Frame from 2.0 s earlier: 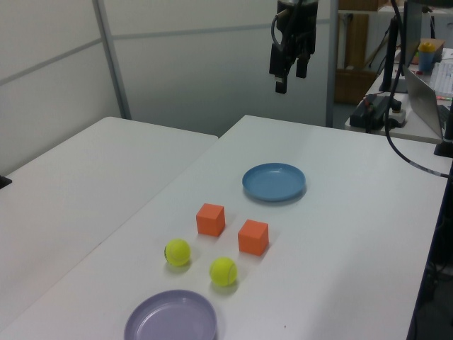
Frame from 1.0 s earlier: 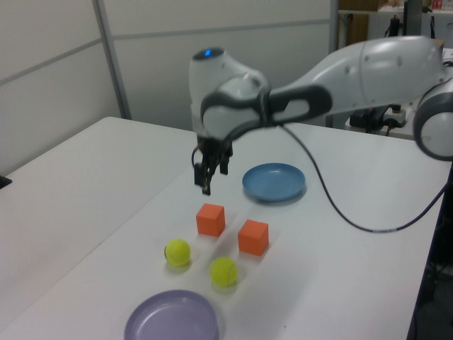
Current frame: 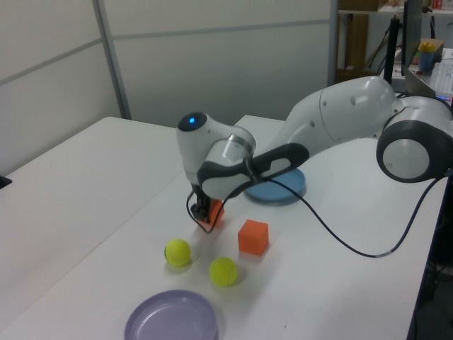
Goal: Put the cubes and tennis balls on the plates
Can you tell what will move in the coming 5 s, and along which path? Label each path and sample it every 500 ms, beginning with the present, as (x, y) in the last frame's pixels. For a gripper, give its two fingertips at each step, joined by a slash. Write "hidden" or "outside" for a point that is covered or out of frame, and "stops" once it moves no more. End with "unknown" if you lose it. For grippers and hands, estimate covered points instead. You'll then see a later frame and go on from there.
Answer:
orange cube: (210, 214) (247, 154) (279, 172) (278, 173) (278, 173) hidden (278, 173) (278, 173) (278, 173) (278, 173) hidden
orange cube: (253, 237) (253, 237) (253, 237) (253, 237) (253, 237) (253, 237) (251, 203) (265, 171) (261, 181) (261, 181) hidden
gripper: (222, 206)/(212, 222) (255, 149)/(244, 162) (283, 152)/(268, 171) (264, 150)/(249, 171) (259, 195)/(250, 222) (267, 224)/(260, 252) (263, 195)/(256, 212) (279, 163)/(268, 181) (259, 160)/(245, 180) (207, 194)/(195, 217) (180, 233)/(170, 261)

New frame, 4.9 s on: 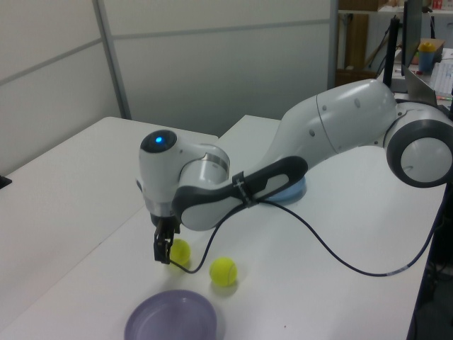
yellow tennis ball: (178, 252) (178, 252) (174, 251) (173, 261) (173, 296) (170, 330) (169, 339) stops
yellow tennis ball: (223, 271) (223, 271) (223, 271) (223, 271) (223, 271) (223, 271) (223, 271) (220, 268) (195, 274) (185, 295) (189, 304)
gripper: (180, 228)/(170, 255) (186, 228)/(177, 256) (185, 241)/(178, 264) (184, 240)/(176, 261) (182, 263)/(168, 294) (210, 235)/(199, 265) (237, 243)/(232, 274) (228, 253)/(225, 280) (198, 251)/(193, 274) (186, 262)/(175, 298) (216, 178)/(203, 203)

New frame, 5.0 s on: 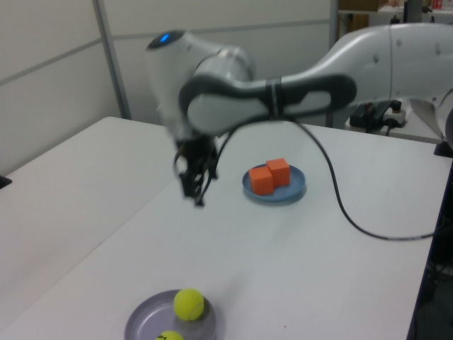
gripper: (211, 184)/(197, 210) (244, 123)/(229, 143) (266, 111)/(250, 130) (283, 103)/(262, 119) (288, 99)/(266, 115) (294, 93)/(273, 109) (294, 93)/(274, 109) (294, 93)/(274, 109) (294, 93)/(273, 109) (292, 95)/(272, 110) (292, 97)/(272, 112)

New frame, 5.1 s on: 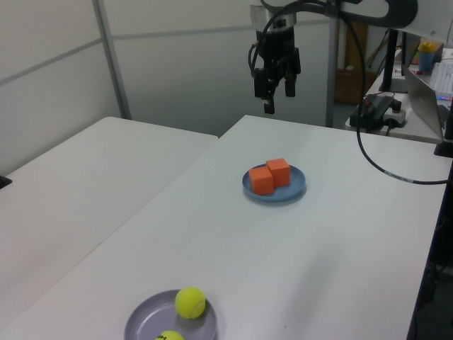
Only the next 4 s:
gripper: (292, 97)/(272, 112) (291, 96)/(271, 112) (291, 96)/(271, 112) (299, 89)/(278, 104) (306, 86)/(285, 100) (307, 85)/(285, 100) (315, 78)/(292, 92) stops

